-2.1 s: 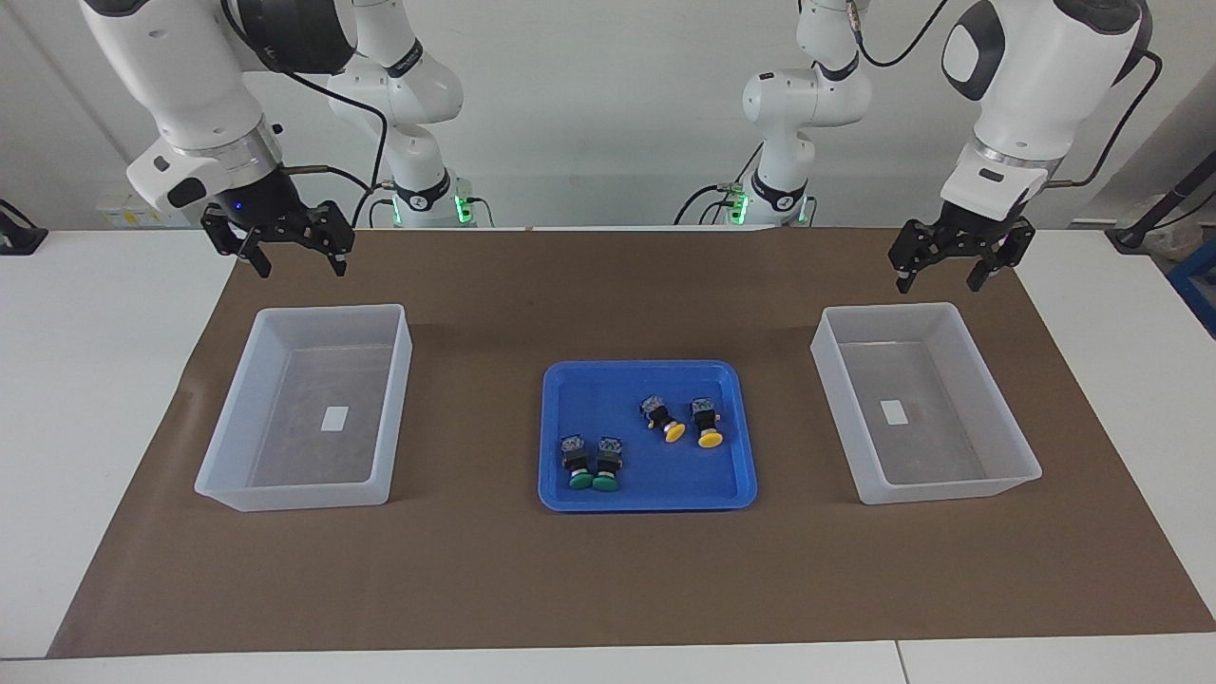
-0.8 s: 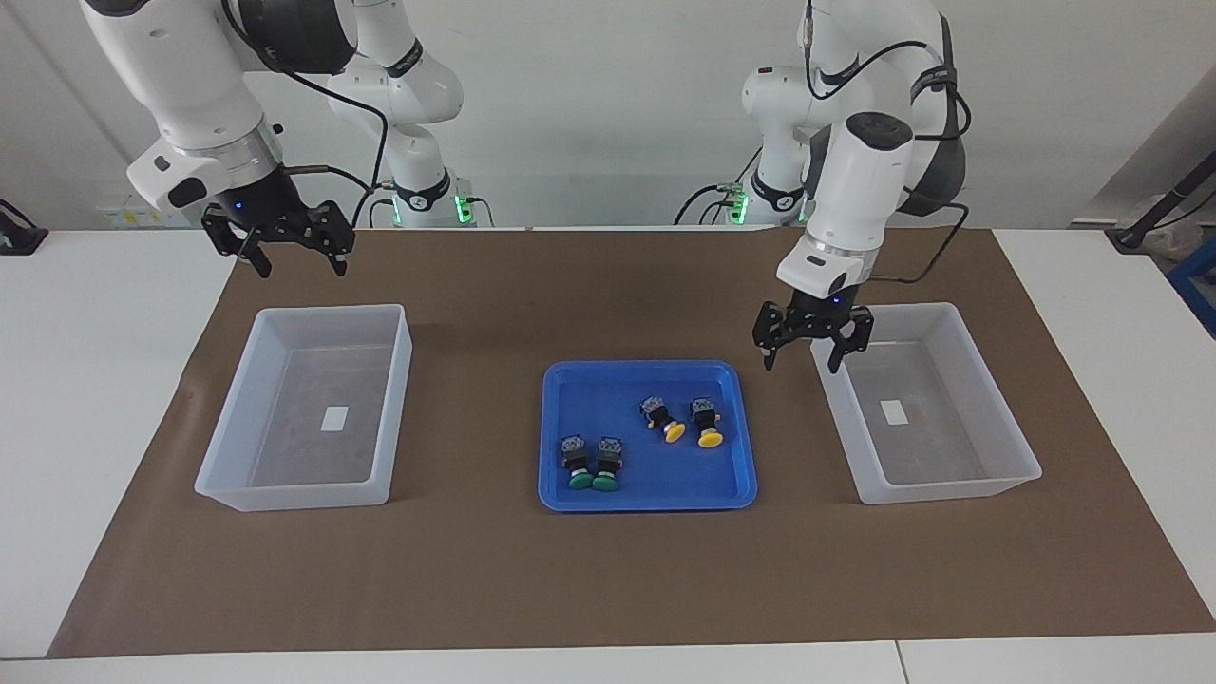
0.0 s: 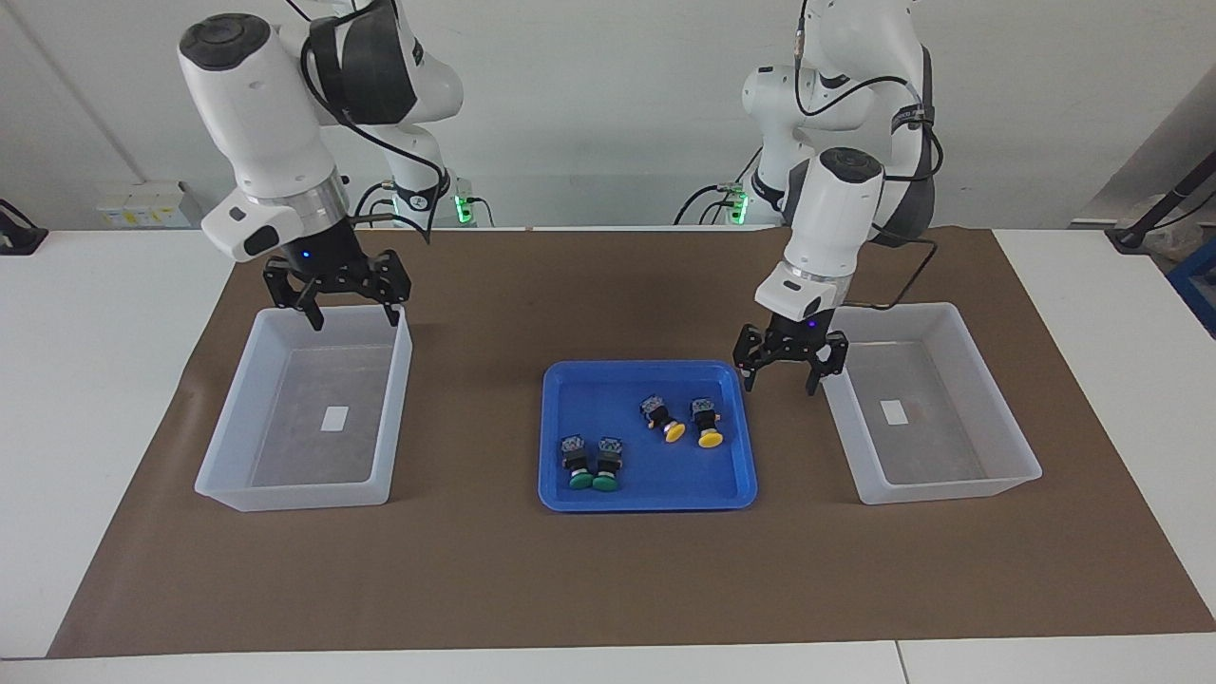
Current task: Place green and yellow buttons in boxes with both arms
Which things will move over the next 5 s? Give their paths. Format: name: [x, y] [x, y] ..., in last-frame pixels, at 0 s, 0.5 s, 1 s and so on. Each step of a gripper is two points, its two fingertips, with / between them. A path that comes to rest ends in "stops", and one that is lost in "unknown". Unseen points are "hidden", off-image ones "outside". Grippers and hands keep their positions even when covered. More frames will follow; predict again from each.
green button: [606, 464] [606, 464] [606, 464] [606, 464] [606, 464] [606, 464] [606, 464] [586, 456] [538, 440] [444, 424] [366, 419]
yellow button: [705, 422] [705, 422] [705, 422] [705, 422] [707, 423] [708, 426] [723, 432] [824, 421] [923, 391] [977, 382] [940, 393]
robot's left gripper: [748, 389]/[804, 393] [708, 409]/[761, 413] [677, 423]/[728, 425] [682, 427]/[723, 428] [694, 431]/[711, 432] [699, 435]/[717, 436] [743, 444]/[761, 442] [841, 416]/[862, 413] [938, 388]/[959, 386] [983, 385]/[1004, 384] [940, 393]/[959, 392]
robot's right gripper: [327, 330]/[396, 326] [427, 389]/[490, 390] [498, 413]/[556, 419] [542, 429]/[598, 436] [562, 440]/[615, 446] [577, 451]/[623, 455] [594, 451]/[627, 453] [601, 449]/[624, 450] [570, 425]/[595, 427] [434, 399]/[458, 403] [340, 400]/[364, 403]

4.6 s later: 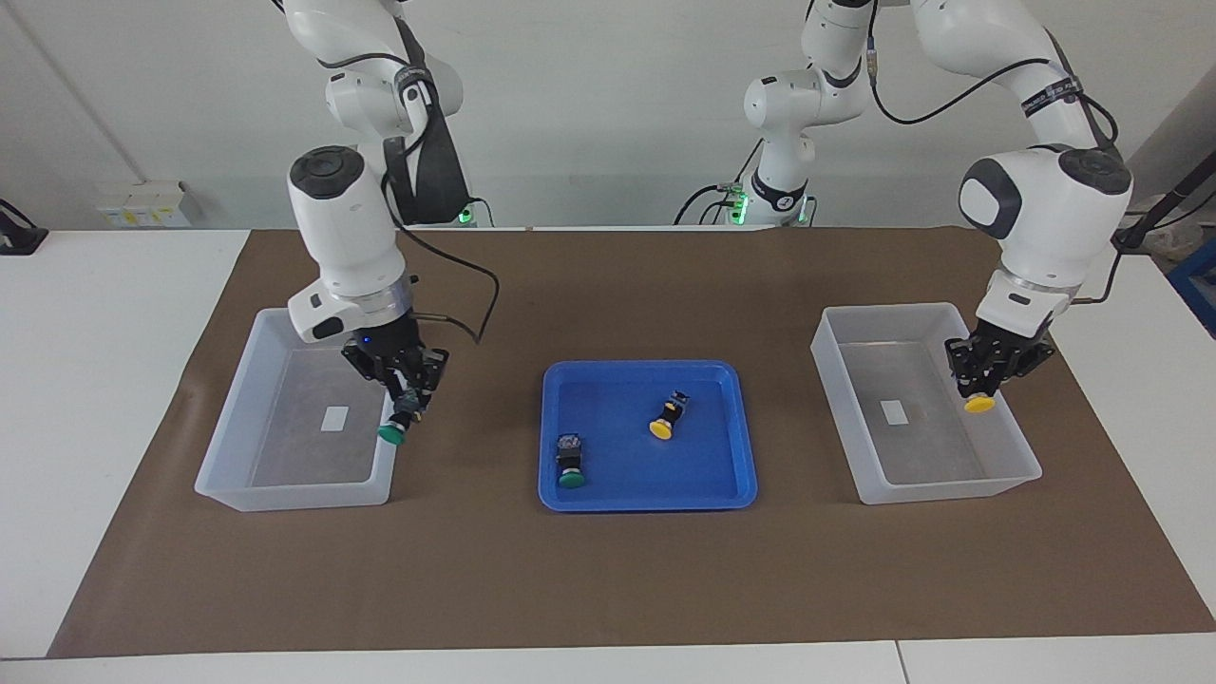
green button: [399, 420] [353, 419] [333, 426] [349, 440] stops
yellow button: [977, 388] [925, 395] [887, 403] [876, 408] stops
robot's left gripper: [970, 392]/[991, 391] [927, 396]/[946, 395] [871, 413]/[888, 413] [880, 418]/[929, 417] [915, 392]/[981, 390] [777, 397]/[838, 399] [732, 396]/[789, 399] [671, 419]/[722, 423] [658, 417]/[707, 420] [650, 410]/[697, 412] [668, 415]/[686, 416]
robot's right gripper: [402, 397]/[426, 401] [329, 399]/[353, 401] [323, 411]/[347, 409] [340, 427]/[363, 423] [316, 428]/[370, 420] [318, 399]/[381, 393] [430, 420]/[491, 418] [521, 457]/[577, 455] [550, 458]/[601, 454] [545, 460]/[592, 456] [559, 453]/[603, 448]

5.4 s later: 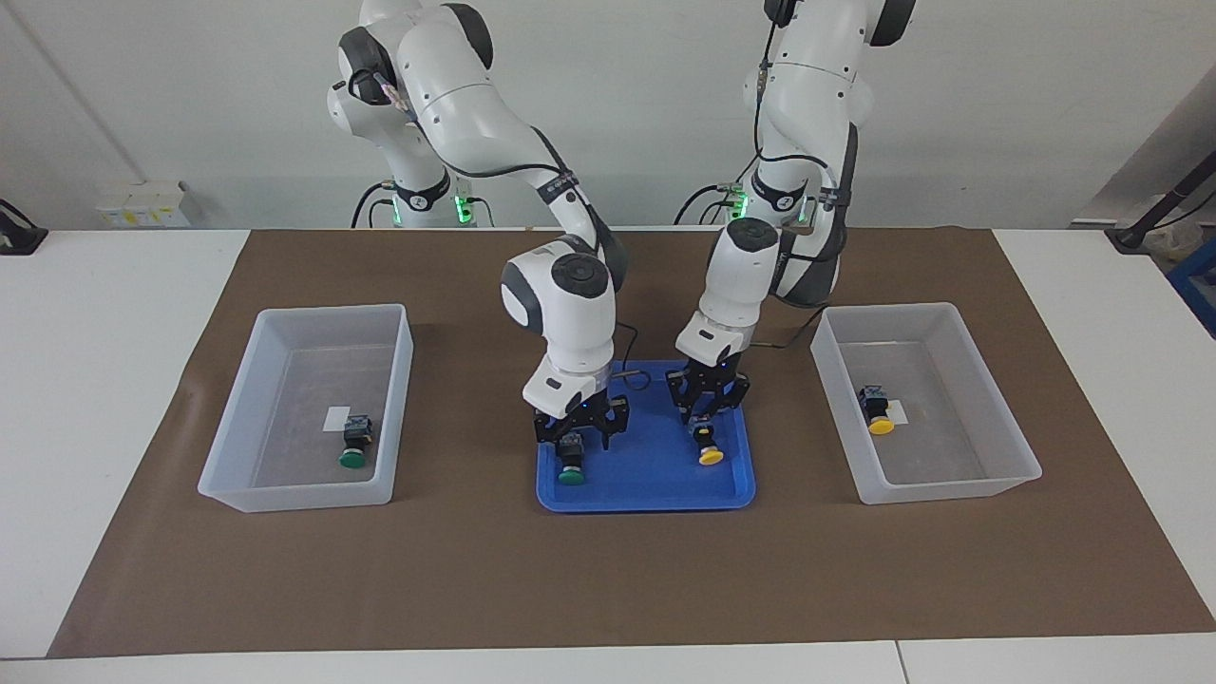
green button: [570, 458] [581, 454] [559, 452] [437, 407] [324, 396] [304, 415] [309, 433] stops
yellow button: [705, 441] [744, 467] [806, 478] [894, 455] [950, 436] [982, 428] [989, 415] [972, 414] [947, 433] [939, 441] [939, 441]
robot's left gripper: [686, 423]/[704, 423] [720, 445]/[740, 445] [775, 456]/[795, 454] [858, 428]/[880, 424] [912, 408]/[934, 403] [947, 395]/[969, 391] [972, 389]/[994, 387] [949, 391]/[970, 389] [922, 418]/[942, 416] [935, 427]/[993, 422] [952, 399]/[1024, 396]
robot's right gripper: [558, 452]/[601, 447] [558, 451]/[595, 449] [549, 447]/[573, 448] [433, 397]/[459, 400] [319, 385]/[344, 386] [291, 413]/[315, 411] [293, 430]/[326, 426] [257, 421]/[317, 415] [210, 359]/[278, 358] [219, 300]/[289, 301] [245, 277]/[316, 277]

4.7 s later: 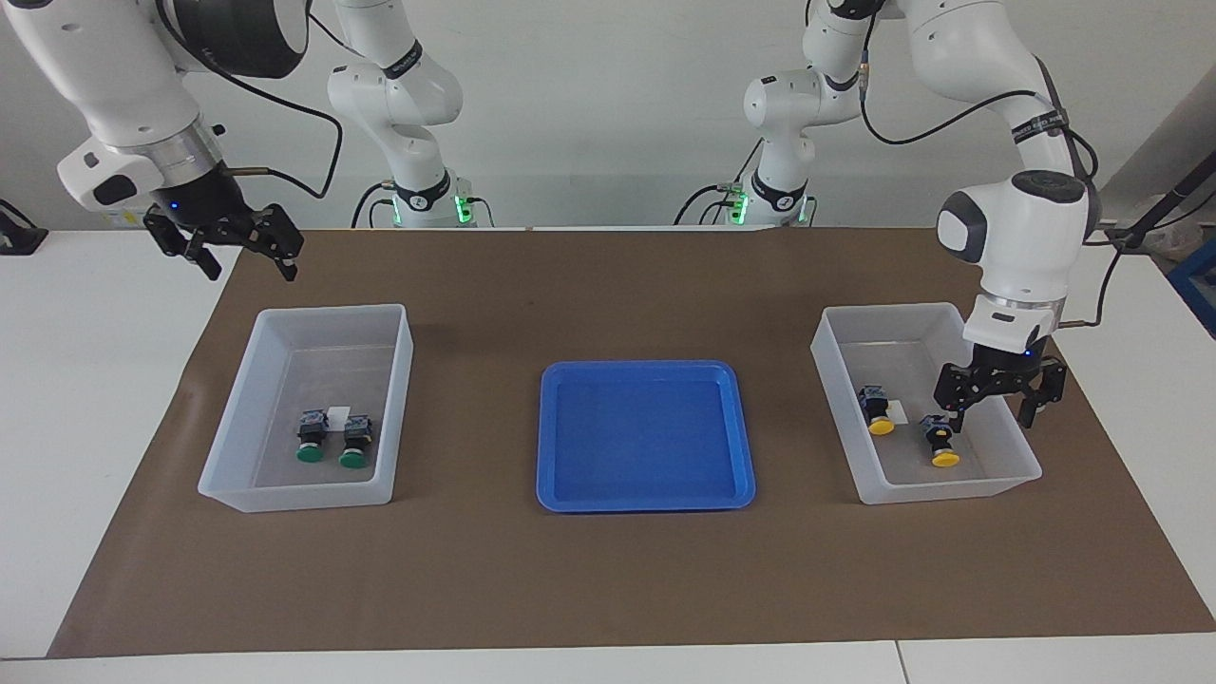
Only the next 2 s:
robot's left gripper: [960, 428]/[1025, 423] [938, 345]/[1013, 343] [910, 263]/[981, 262] [889, 277]/[954, 277] [894, 280]/[955, 280]
robot's right gripper: [218, 274]/[288, 275] [259, 278]/[329, 278] stops

